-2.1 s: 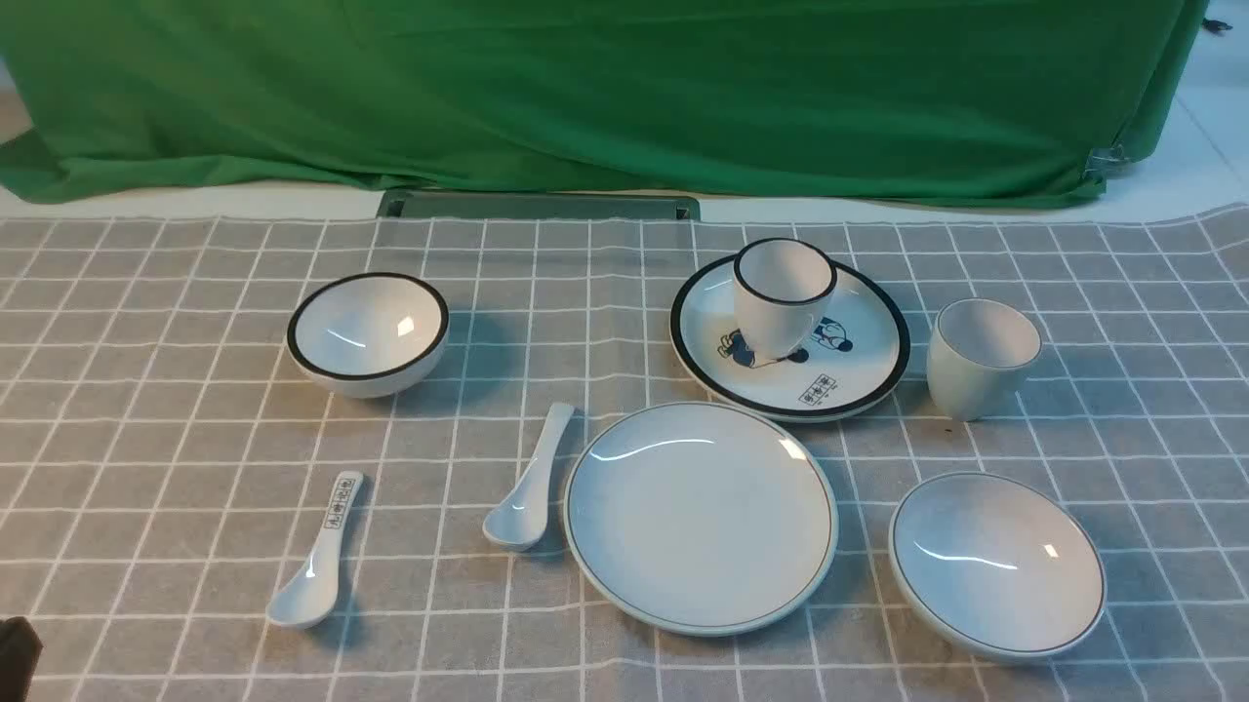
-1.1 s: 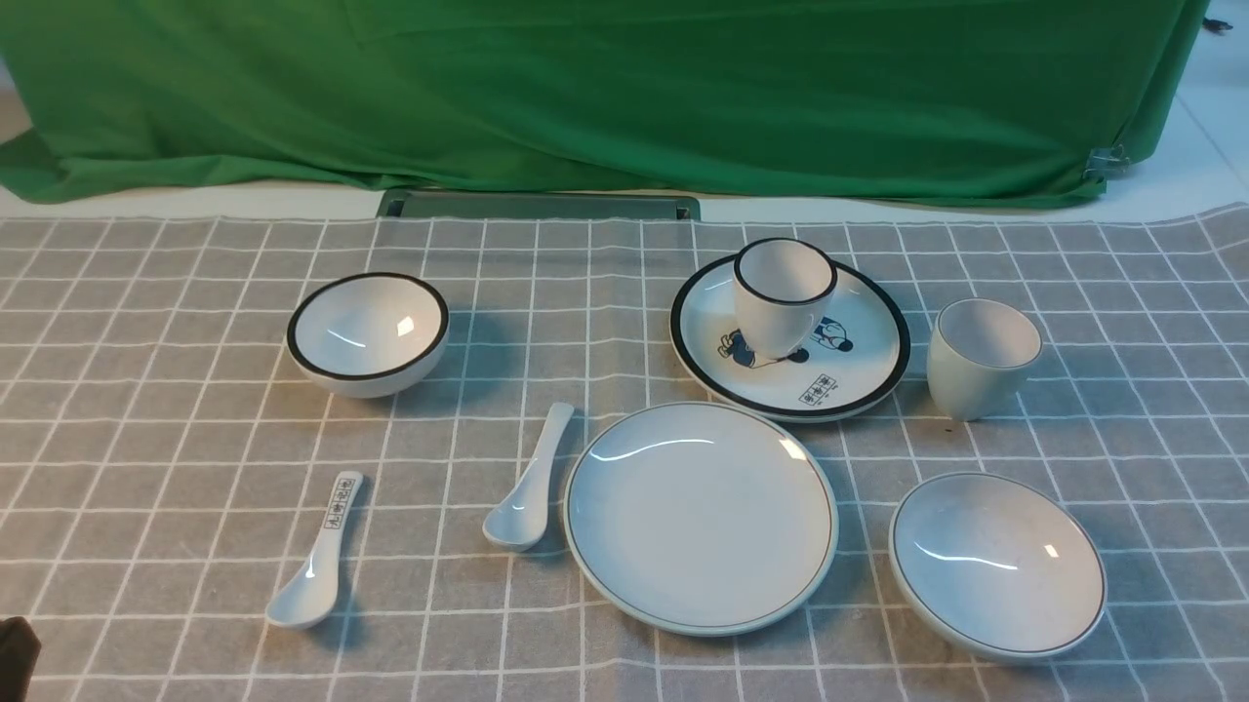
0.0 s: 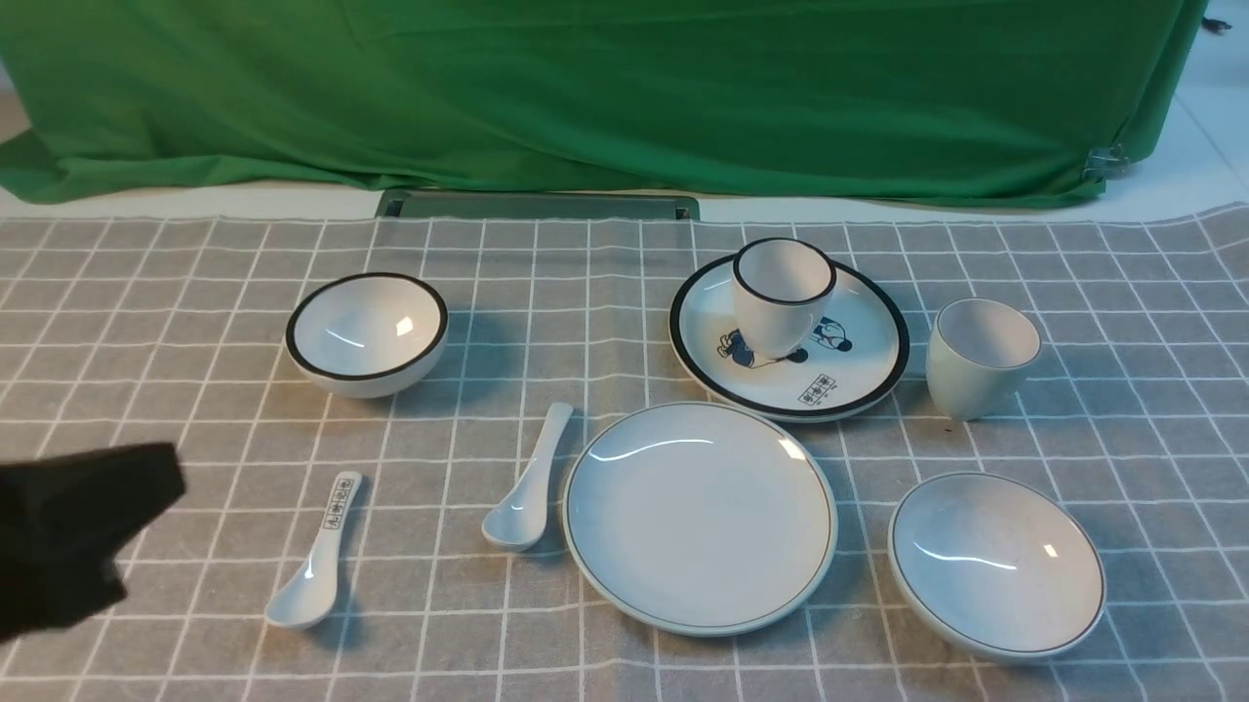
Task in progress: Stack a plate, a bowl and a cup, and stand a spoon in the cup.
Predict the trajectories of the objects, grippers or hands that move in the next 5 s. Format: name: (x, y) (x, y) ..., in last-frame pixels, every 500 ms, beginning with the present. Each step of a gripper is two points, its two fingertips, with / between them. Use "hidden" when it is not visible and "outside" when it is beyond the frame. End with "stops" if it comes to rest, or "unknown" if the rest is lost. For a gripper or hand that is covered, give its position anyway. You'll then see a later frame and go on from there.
white bowl with thin rim: (997, 566) (997, 566) (997, 566) (997, 566) (997, 566) (997, 566) (999, 552) (878, 478) (724, 476) (707, 491) (703, 495)
robot's left gripper: (151, 468)/(154, 468) (459, 512)/(461, 514) (456, 457)/(458, 459) (384, 421)/(386, 424) (349, 371)/(351, 374) (303, 425)/(306, 429) (303, 467)/(305, 471) (303, 467)/(305, 471) (302, 460)/(304, 464) (301, 459)/(304, 462) (306, 497)/(308, 501)
robot's right gripper: outside outside outside outside (1201, 532)/(1229, 520) (913, 588)/(962, 548) (898, 601)/(926, 572) (780, 510)/(789, 500) (652, 516)/(660, 506) (615, 561)/(646, 521) (723, 408)/(762, 357)

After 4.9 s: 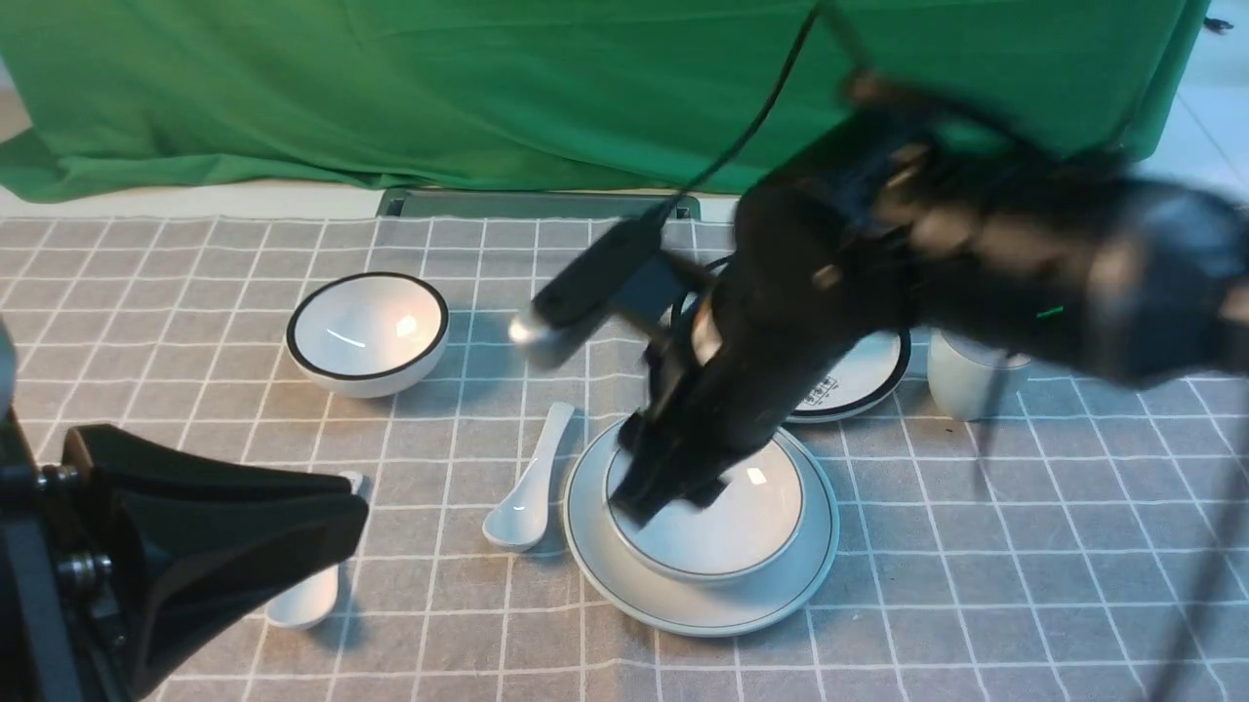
plain white cup: (982, 359) (982, 359) (983, 360) (923, 369) (805, 400) (744, 450) (726, 464) (711, 472) stops
robot's left gripper: (306, 497)/(308, 501) (305, 489)/(307, 493) (304, 484)/(307, 487) (301, 501)/(304, 504) (299, 526)/(301, 530) (299, 531)/(302, 535) (299, 531)/(302, 535) (349, 531)/(351, 534) (519, 411)/(523, 412) (531, 384)/(573, 401) (536, 421)/(564, 434)
robot's right gripper: (650, 459)/(688, 407) (973, 361)/(1024, 338) (921, 363)/(968, 341) (939, 356)/(947, 351) (654, 486)/(661, 477) (670, 477)/(678, 469) (663, 484)/(685, 462) (703, 375)/(745, 335) (1057, 447)/(1067, 435) (1213, 578)/(1226, 563) (1217, 572)/(1230, 556)

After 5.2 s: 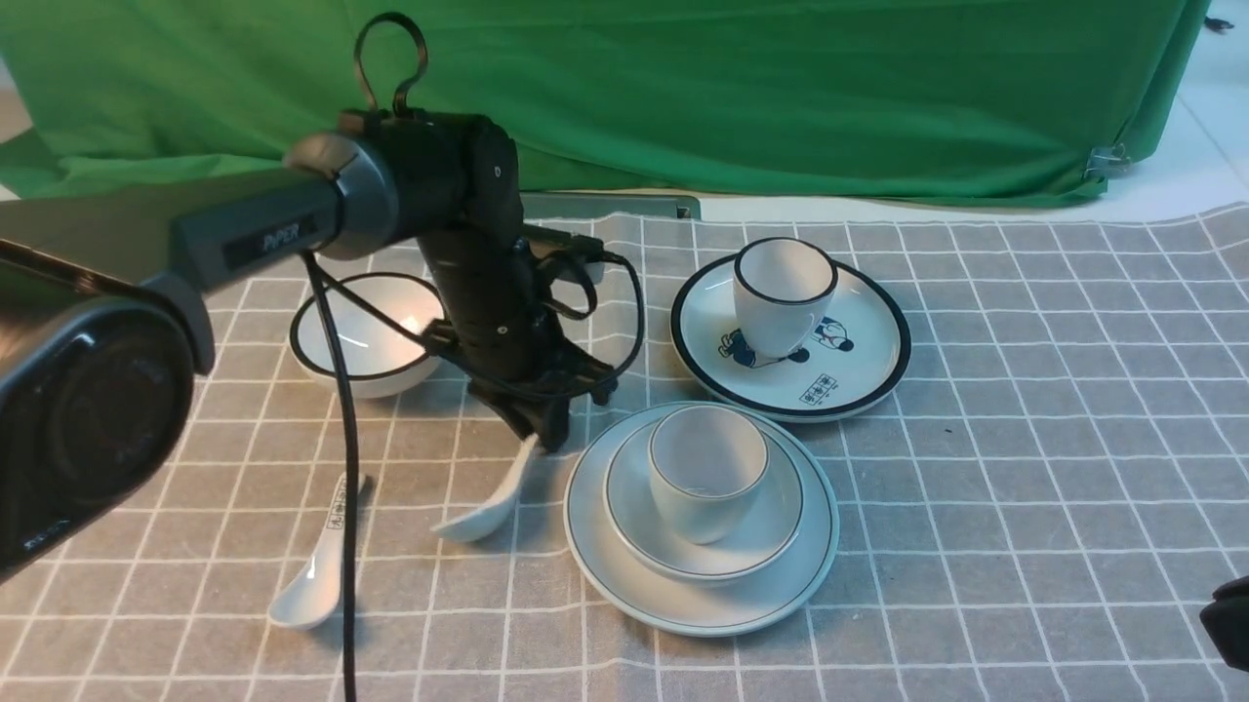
plain white spoon: (502, 486) (640, 312) (753, 312) (744, 367) (741, 390) (738, 413) (736, 431) stops
robot's left gripper: (553, 429)/(566, 434) (676, 200)/(693, 207) (817, 210)/(836, 221) (814, 289)/(830, 300) (798, 302)/(843, 334) (683, 202)/(749, 248) (279, 439)/(281, 441) (316, 581)/(318, 583) (339, 654)/(341, 656) stops
robot's right gripper: (1217, 572)/(1230, 556) outside outside outside outside (1247, 610)/outside (1233, 579)/outside (1225, 547)/(1229, 543) outside outside outside

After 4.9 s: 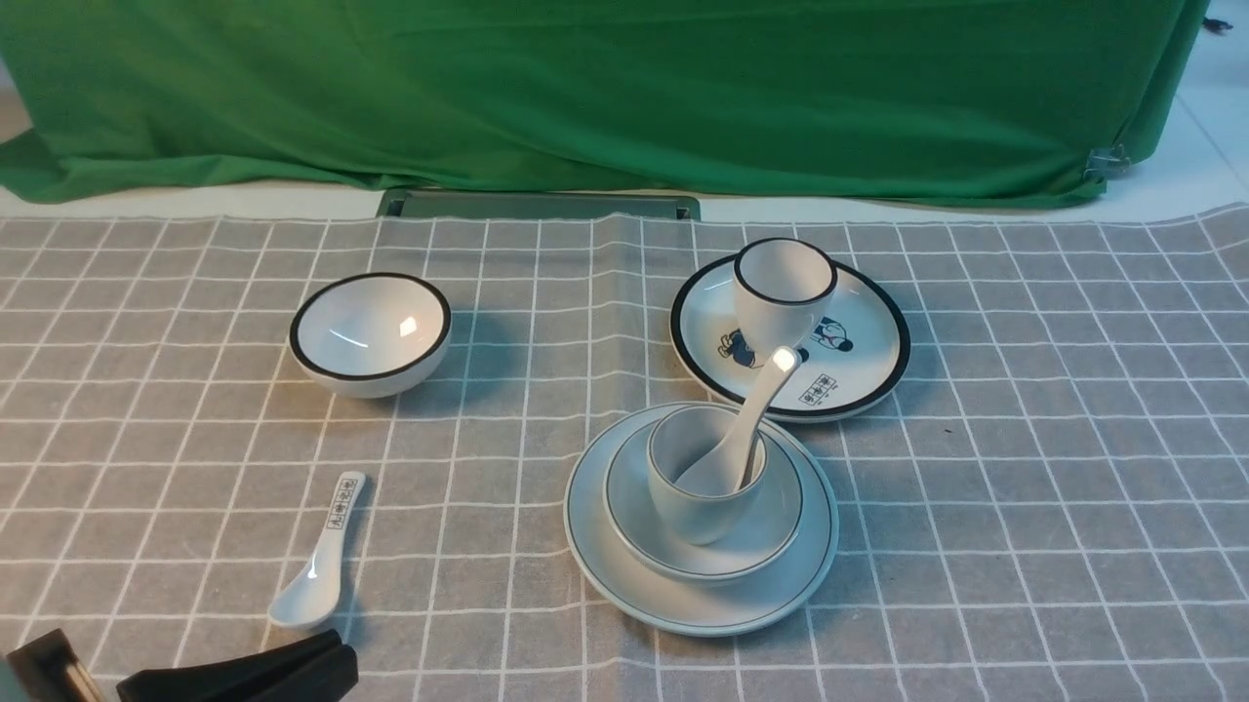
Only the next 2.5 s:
robot's left gripper: (340, 658)/(342, 660) (341, 658)/(342, 660) outside (24, 645)/(27, 645) stops

